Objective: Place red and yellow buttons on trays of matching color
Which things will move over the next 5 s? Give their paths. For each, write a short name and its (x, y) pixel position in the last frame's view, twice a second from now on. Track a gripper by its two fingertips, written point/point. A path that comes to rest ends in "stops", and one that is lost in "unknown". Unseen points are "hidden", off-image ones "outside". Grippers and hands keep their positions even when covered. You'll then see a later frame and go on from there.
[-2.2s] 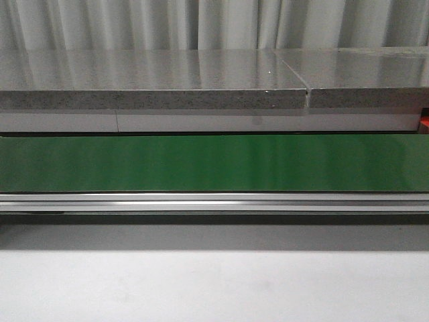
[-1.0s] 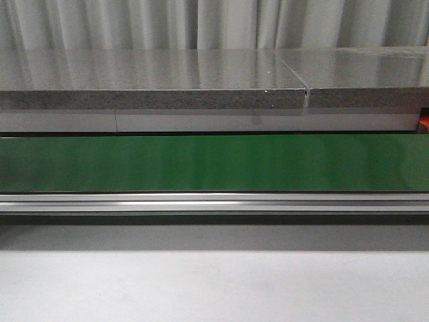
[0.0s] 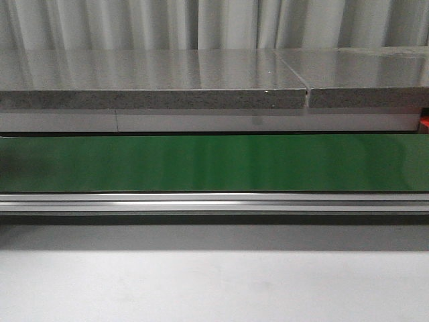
red push button: hidden (1, 137) (16, 135) (36, 134) (60, 134) (88, 134) (114, 134) (139, 134) (163, 134) (187, 134) (213, 133)

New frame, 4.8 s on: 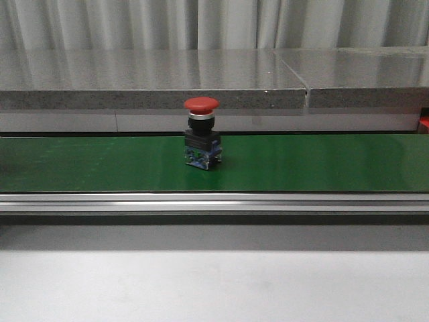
red push button: (202, 134) (228, 133) (253, 133) (279, 133) (303, 133) (328, 132) (354, 132) (380, 132) (404, 128) (415, 109) (424, 95)
yellow push button: hidden hidden hidden (11, 134) (30, 134) (53, 134) (77, 133) (101, 133) (127, 133) (152, 133) (176, 133)
black robot gripper: outside outside outside outside outside outside outside outside (423, 95)/(428, 91) (415, 94)/(428, 91) (408, 93)/(428, 91)

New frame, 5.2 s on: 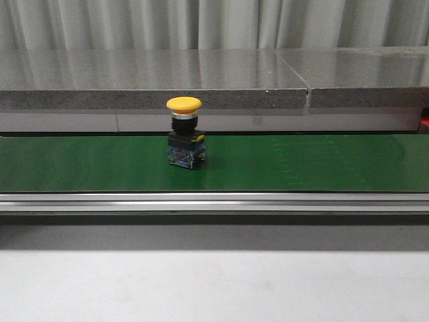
yellow push button: (186, 133) (210, 133) (236, 132) (261, 132) (286, 132) (309, 131) (338, 131) (367, 131) (393, 131) (411, 127) hidden
black robot gripper: outside outside outside outside outside outside outside outside (388, 131)/(420, 124) (395, 120)/(426, 118) outside

